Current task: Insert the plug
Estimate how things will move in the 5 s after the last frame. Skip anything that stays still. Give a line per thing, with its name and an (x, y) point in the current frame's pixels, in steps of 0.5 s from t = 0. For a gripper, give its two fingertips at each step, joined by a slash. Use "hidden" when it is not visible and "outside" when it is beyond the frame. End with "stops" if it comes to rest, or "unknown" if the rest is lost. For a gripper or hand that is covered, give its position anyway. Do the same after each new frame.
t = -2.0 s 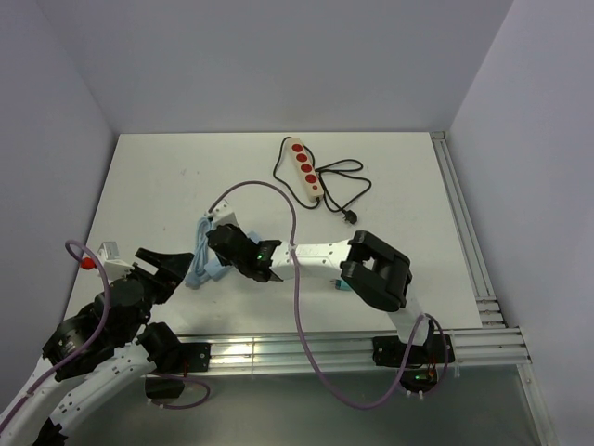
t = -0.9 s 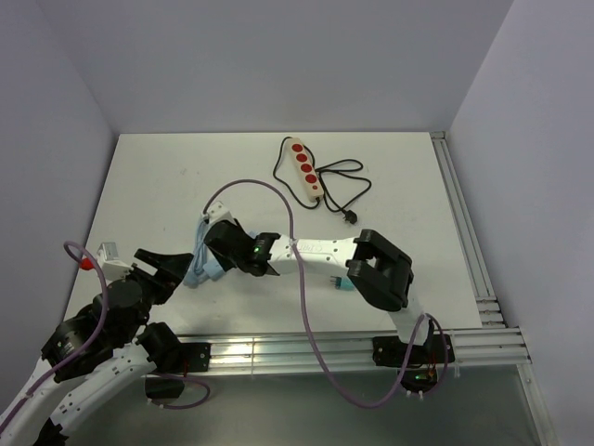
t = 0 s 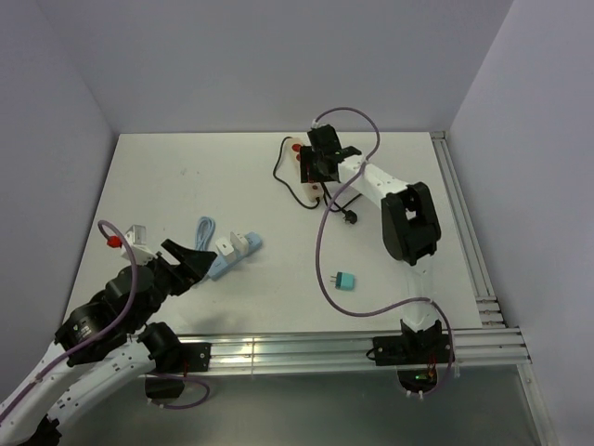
beige power strip with red sockets: (305, 169) (304, 169) (307, 198) (306, 226) (308, 238) stops
teal plug adapter: (344, 281) (344, 281) (344, 281) (344, 281) (344, 281) hidden hidden hidden (303, 268) (289, 280) (284, 279)
robot's left gripper: (196, 264)/(214, 252) (203, 260)/(223, 250) (208, 259)/(227, 250) (213, 260)/(231, 251) (217, 260)/(235, 252) (219, 262)/(238, 255) (221, 263)/(240, 256) (239, 265)/(255, 263) (266, 275)/(279, 276) (270, 279)/(283, 277) (274, 281)/(282, 280)
robot's right gripper: (305, 180)/(324, 179) (304, 189)/(317, 187) (303, 221)/(317, 219) (298, 258)/(313, 255) (310, 256)/(338, 255) (330, 277)/(355, 279) (339, 279)/(351, 281) (322, 265)/(337, 263) (296, 283)/(308, 273) (282, 290)/(293, 277) (280, 288)/(292, 275)

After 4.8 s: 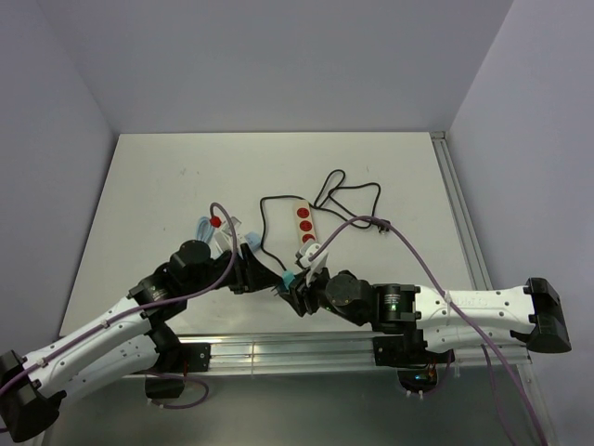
teal plug adapter: (287, 281) (281, 277) (274, 273) (276, 275) (278, 279) (278, 283) (285, 254) (299, 226) (309, 211) (311, 206) (310, 207)
robot's left gripper: (272, 280)/(282, 279) (277, 281)/(280, 281) (268, 276)/(271, 276) (269, 279)/(271, 281) (273, 281)/(274, 284) (274, 284)/(275, 287) (244, 266)/(261, 264) (260, 260)/(263, 260) (279, 260)/(283, 259) (289, 266)/(291, 266) (290, 268)/(293, 267)
robot's right gripper: (280, 291)/(292, 278) (278, 287)/(290, 274) (281, 291)/(298, 273) (289, 281)/(299, 270) (283, 279)/(286, 272) (281, 282)/(281, 277) (283, 253)/(288, 250) (303, 221)/(312, 221) (307, 205)/(315, 204) stops

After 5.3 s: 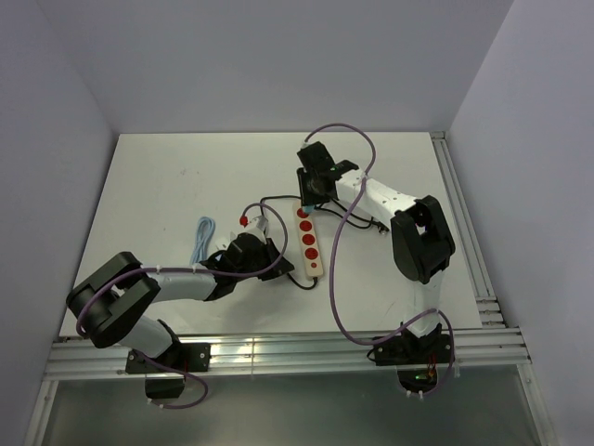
robot's left gripper: (291, 267)/(293, 266) (290, 267)/(292, 267) (290, 268)/(293, 267) (290, 268)/(293, 267) (289, 269)/(296, 267) (287, 269)/(295, 268) (287, 268)/(294, 266) (286, 265)/(293, 263) (278, 260)/(288, 258) (257, 255)/(274, 251) (173, 236)/(199, 216)
robot's right gripper: (305, 203)/(313, 202) (307, 204)/(315, 203) (307, 203)/(315, 202) (305, 206)/(313, 205) (302, 203)/(310, 202) (301, 208)/(309, 207) (302, 211)/(310, 210) (300, 211)/(308, 211) (299, 208)/(307, 208) (291, 229)/(314, 227) (305, 218)/(331, 217)

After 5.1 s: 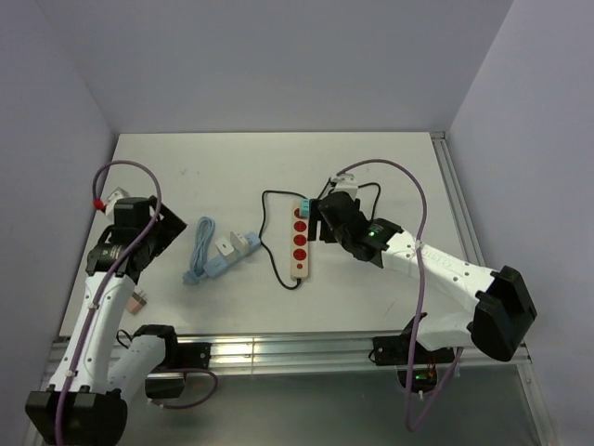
pink-brown plug adapter: (135, 302) (135, 302) (135, 302) (135, 302) (135, 301) hidden (135, 293) (180, 225) (262, 240) (286, 256) (296, 264)
robot's left gripper: (156, 248)/(180, 224) (131, 284)/(143, 250) (125, 309)/(125, 276) (132, 318)/(125, 287) (135, 317)/(127, 290) (137, 317)/(130, 295) (133, 307)/(131, 291) (172, 226)/(182, 216) (255, 236)/(266, 240) (285, 261)/(295, 273) (289, 258)/(299, 270)
robot's right gripper: (311, 226)/(336, 226) (314, 235)/(339, 233) (315, 242)/(339, 237) (319, 248)/(343, 242) (317, 250)/(341, 243) (317, 250)/(341, 243) (318, 252)/(341, 246) (309, 255)/(331, 249) (301, 242)/(317, 238) (296, 245)/(306, 243) (293, 254)/(302, 253)

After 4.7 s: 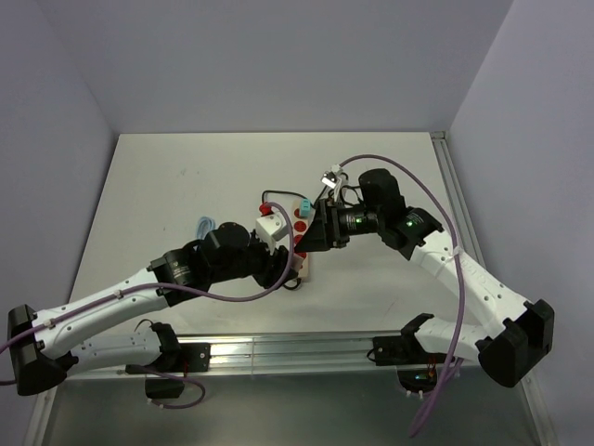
pink-brown plug adapter: (295, 264) (297, 263) (300, 258) (300, 243) (316, 231) (306, 231) (303, 236) (303, 237) hidden hidden hidden
robot's left gripper: (286, 260)/(297, 272) (289, 259)/(300, 272) (286, 259)/(297, 271) (243, 230)/(267, 234) (228, 240)/(253, 238) (249, 249)/(270, 246) (261, 251)/(279, 249) (265, 259)/(281, 257) (270, 266)/(283, 264) (274, 269)/(286, 267) (275, 268)/(286, 267)
robot's right gripper: (295, 248)/(305, 246) (292, 258)/(299, 257) (292, 259)/(295, 258) (303, 235)/(310, 235) (315, 223)/(323, 224) (304, 226)/(312, 225) (301, 229)/(309, 229) (305, 228)/(313, 228) (300, 231)/(308, 230) (300, 235)/(308, 235) (298, 236)/(306, 237)

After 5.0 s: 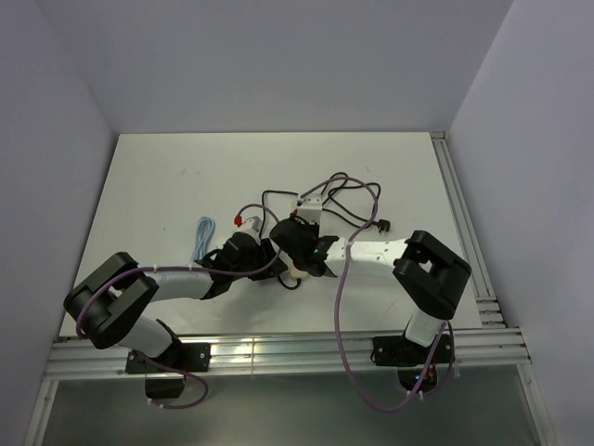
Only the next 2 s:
robot's left gripper: (275, 268)/(286, 267) (275, 269)/(287, 267) (275, 270)/(287, 269) (272, 262)/(287, 260) (266, 261)/(281, 260)
robot's right gripper: (298, 236)/(306, 237) (298, 237)/(307, 239) (297, 235)/(306, 237) (296, 247)/(311, 247) (291, 241)/(321, 240)

